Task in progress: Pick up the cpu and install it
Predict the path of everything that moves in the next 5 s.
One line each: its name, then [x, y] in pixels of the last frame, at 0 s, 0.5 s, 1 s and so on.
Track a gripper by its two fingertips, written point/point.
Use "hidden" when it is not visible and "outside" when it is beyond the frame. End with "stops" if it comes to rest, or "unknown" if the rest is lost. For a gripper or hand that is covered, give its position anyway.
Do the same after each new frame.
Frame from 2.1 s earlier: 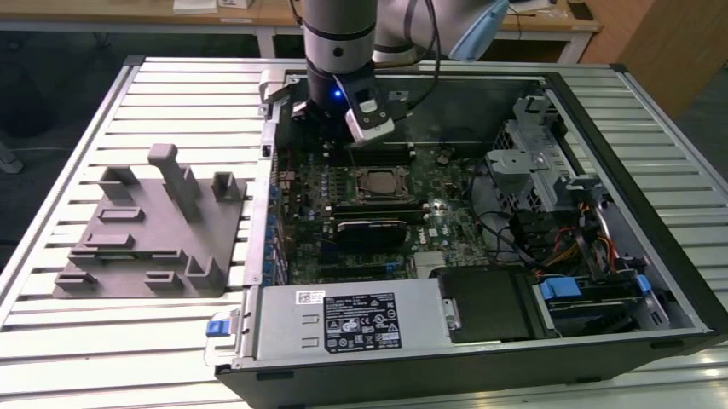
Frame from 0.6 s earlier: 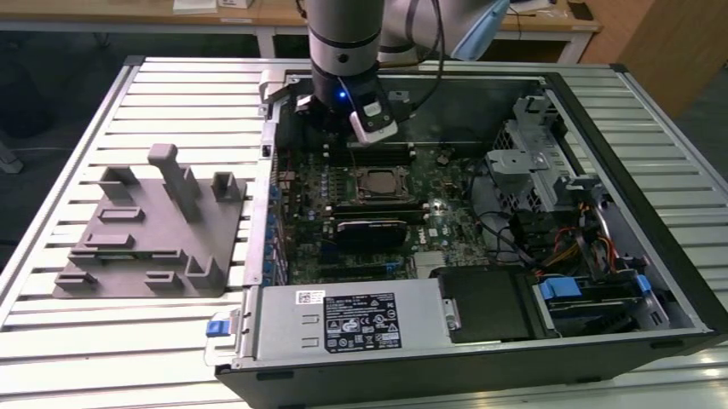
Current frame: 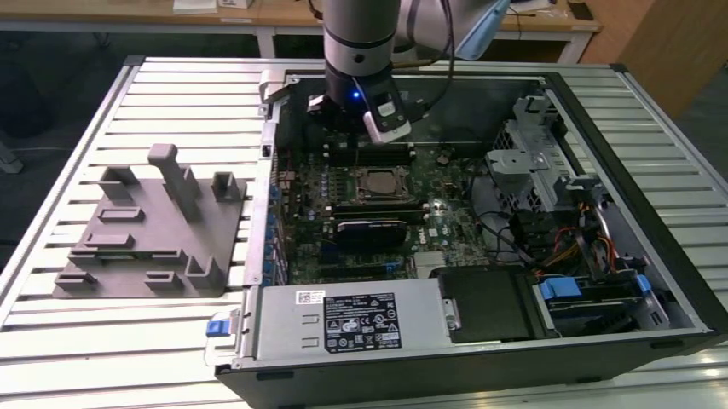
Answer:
metal CPU socket lever: [357, 155] [370, 158] [375, 160] stops
gripper: [351, 150]/[351, 150] [361, 150]/[361, 150] [371, 150]/[371, 150] [374, 150]/[373, 150] [374, 151]/[373, 151] [375, 155]/[375, 155] [377, 158]/[376, 158] stops

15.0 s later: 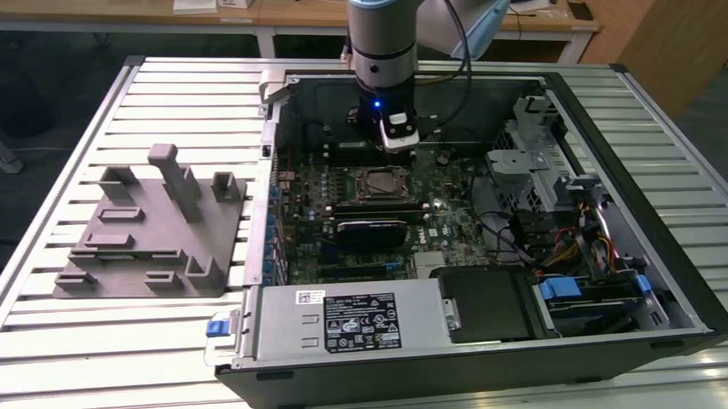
gripper: [388, 164]/[388, 164] [388, 164]/[388, 164] [385, 168]/[384, 168] [383, 173]/[382, 173] [383, 180]/[383, 180] [383, 182]/[383, 182] [383, 182]/[383, 182] [384, 179]/[383, 179] [385, 175]/[384, 175] stops

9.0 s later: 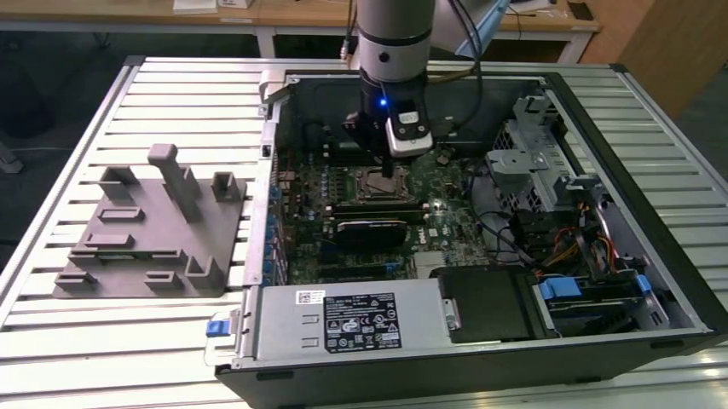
gripper: [388, 179]/[387, 179] [388, 182]/[388, 182] [388, 183]/[388, 183] [388, 185]/[388, 185] [387, 186]/[387, 186] [386, 188]/[386, 188] [386, 190]/[385, 190] [384, 193]/[383, 193] [382, 196]/[381, 196] stops

